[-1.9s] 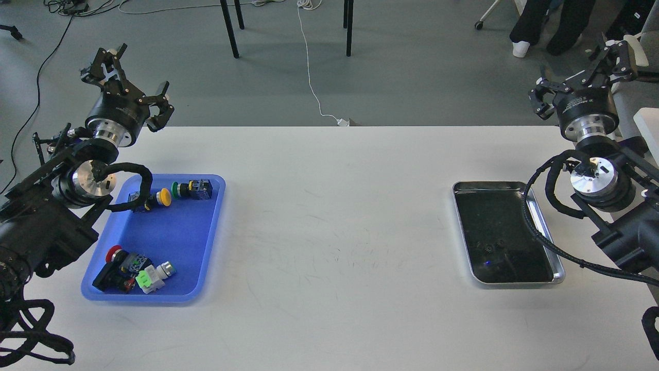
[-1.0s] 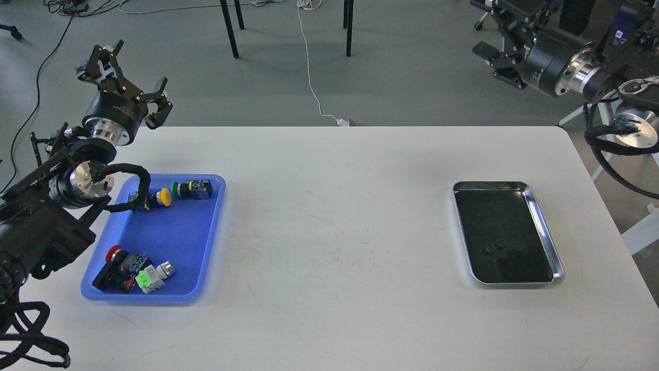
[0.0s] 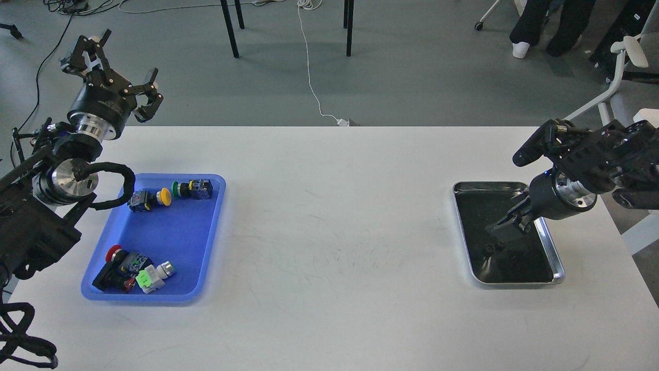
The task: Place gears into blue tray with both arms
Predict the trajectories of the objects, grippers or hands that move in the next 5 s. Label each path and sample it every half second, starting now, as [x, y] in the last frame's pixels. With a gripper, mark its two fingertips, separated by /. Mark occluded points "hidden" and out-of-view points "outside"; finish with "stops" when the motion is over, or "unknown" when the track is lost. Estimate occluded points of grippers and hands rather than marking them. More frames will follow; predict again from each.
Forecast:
small black gear: [490, 248] [490, 248] [490, 248] [490, 248] [490, 248] [449, 204] [381, 210] [361, 225] [353, 236] [347, 239] [347, 239]
robot's left gripper: [106, 36]/[151, 70] [105, 45]/[149, 78] [99, 47]/[143, 80] [91, 45]/[136, 78] [90, 45]/[135, 78] [78, 42]/[124, 76] [72, 40]/[118, 75] [74, 42]/[120, 76] [78, 45]/[123, 79] [75, 46]/[120, 80] [98, 8]/[136, 54]
robot's right gripper: [496, 233]/[516, 210] [491, 251]/[506, 233] [479, 257]/[491, 242] [482, 257]/[490, 247] [486, 257]/[491, 251] [466, 200]/[470, 194] [372, 218]/[376, 212] [359, 239]/[364, 234] [348, 243]/[354, 237] [331, 241]/[353, 221] [388, 94]/[413, 102]

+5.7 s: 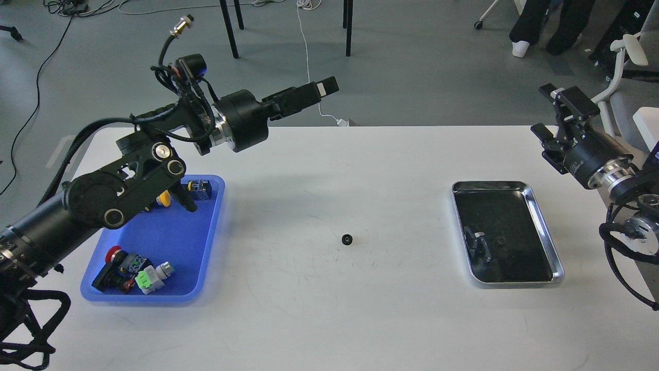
small black gear: [347, 239] [347, 239] hidden [347, 239] [347, 237] [284, 227] [175, 218] [162, 231] stops
robot's left gripper: [334, 82]/[312, 92] [393, 234]/[377, 206] [369, 241]/[359, 222] [358, 245]/[349, 230] [350, 242]/[346, 235] [299, 186]/[294, 180] [176, 223]/[170, 218] [169, 235]/[149, 221] [148, 117]/[118, 122] outside/[136, 39] [104, 21]/[147, 61]
robot's right gripper: [544, 87]/[534, 123] [567, 103]/[542, 142] [567, 114]/[537, 152] [568, 111]/[537, 150] [570, 111]/[539, 149] [575, 106]/[543, 144] [575, 108]/[543, 146] [577, 107]/[545, 145] [594, 97]/[561, 137] [551, 53]/[548, 89] [476, 151]/[506, 152]

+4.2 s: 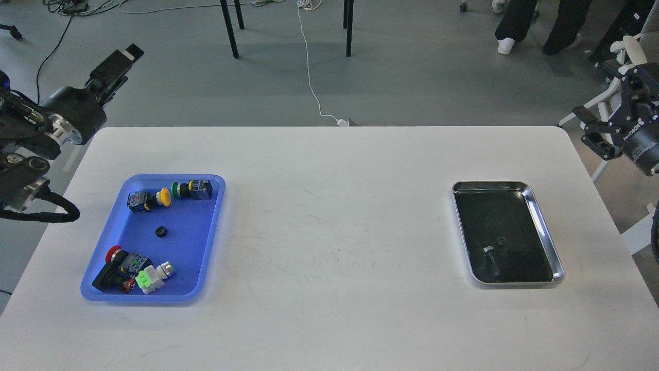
small black gear: [501, 242] [501, 242] [501, 242] hidden hidden hidden [447, 196] [388, 215] [335, 242] stops
robot's left gripper: [125, 32]/[121, 64] [104, 4]/[145, 47] [102, 25]/[145, 64] [93, 24]/[136, 64] [91, 23]/[135, 63] [80, 21]/[125, 62] [76, 20]/[120, 60] [66, 17]/[112, 58] [48, 18]/[95, 60] [44, 23]/[91, 65] [41, 11]/[87, 56]
robot's right gripper: [604, 53]/[577, 97] [498, 95]/[516, 115] [482, 210]/[508, 197] [488, 236]/[506, 219] [492, 244]/[507, 232] [495, 248]/[502, 243] [482, 223]/[485, 220] [349, 212]/[351, 209] [333, 246]/[336, 241] [333, 250]/[347, 231] [315, 141]/[343, 132]

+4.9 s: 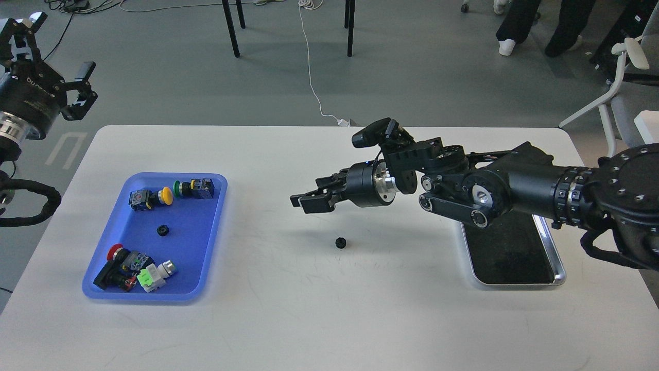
small black gear: [340, 243] [340, 243] [340, 243] [340, 243] [340, 243] [339, 243] [271, 217] [202, 218] [190, 232] stops
robot's left gripper: [37, 15]/[85, 59] [168, 12]/[173, 55] [339, 143]/[312, 136] [339, 244]/[326, 223] [351, 244]/[341, 229] [342, 246]/[340, 242] [287, 196]/[284, 193] [186, 230]/[182, 227] [201, 233]/[182, 220] [159, 144]/[130, 152] [25, 38]/[64, 81]
robot's right gripper: [302, 175]/[330, 161] [420, 84]/[433, 105] [535, 97]/[516, 136] [566, 124]/[540, 163] [567, 126]/[541, 164] [572, 118]/[544, 157] [581, 107]/[550, 146] [573, 111]/[543, 149] [573, 111]/[543, 150] [603, 91]/[568, 131] [629, 53]/[582, 87]

